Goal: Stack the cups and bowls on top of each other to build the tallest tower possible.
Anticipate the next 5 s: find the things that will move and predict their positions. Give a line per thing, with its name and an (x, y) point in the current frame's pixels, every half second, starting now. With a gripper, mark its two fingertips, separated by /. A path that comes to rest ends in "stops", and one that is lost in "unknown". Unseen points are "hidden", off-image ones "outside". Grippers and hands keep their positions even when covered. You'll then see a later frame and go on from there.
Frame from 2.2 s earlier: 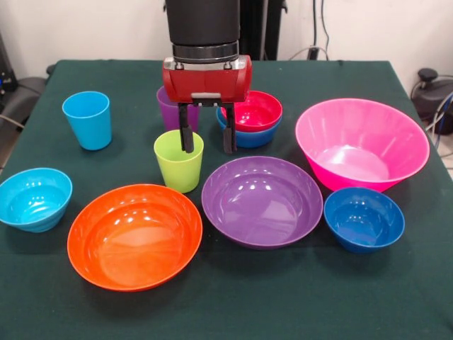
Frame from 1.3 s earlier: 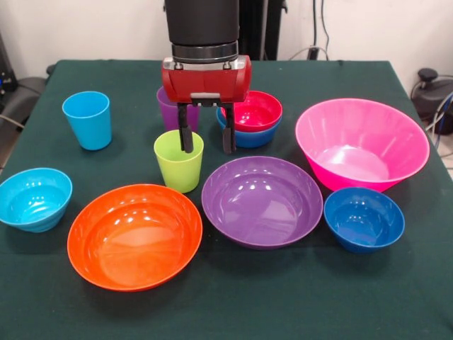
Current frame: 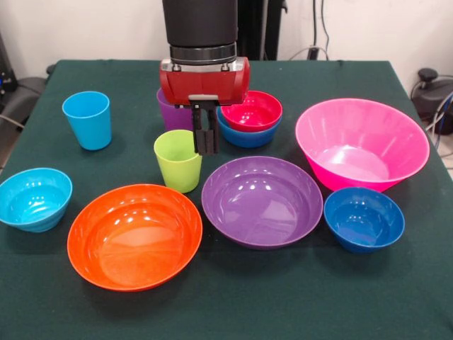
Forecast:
gripper: (209, 153)/(209, 153) (210, 153)/(210, 153) (205, 151)/(205, 151) (195, 142)/(195, 142) (211, 140)/(179, 139) (212, 140)/(178, 139) (212, 145)/(178, 144) (218, 156)/(185, 156) (221, 158)/(188, 158) (219, 158)/(186, 158) (216, 162)/(183, 162)

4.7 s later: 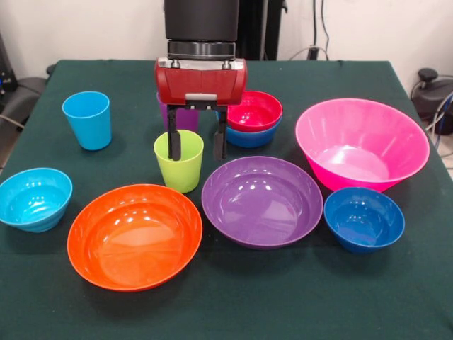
gripper: (217, 158)/(184, 158) (217, 168)/(184, 168) (219, 169)/(187, 169) (208, 127)/(173, 124) (195, 114)/(159, 111) (210, 131)/(177, 129) (223, 139)/(191, 138) (225, 137)/(194, 137) (227, 146)/(198, 146) (236, 153)/(208, 153) (235, 153)/(207, 153)

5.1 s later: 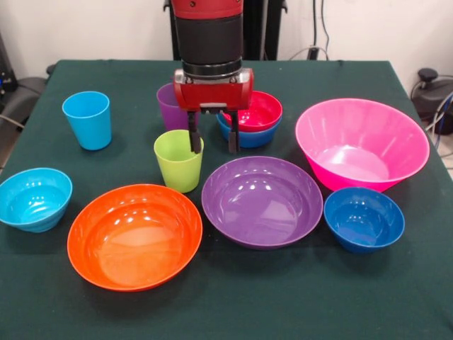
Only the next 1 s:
gripper: (232, 151)/(204, 151) (209, 142)/(180, 141) (209, 143)/(180, 142)

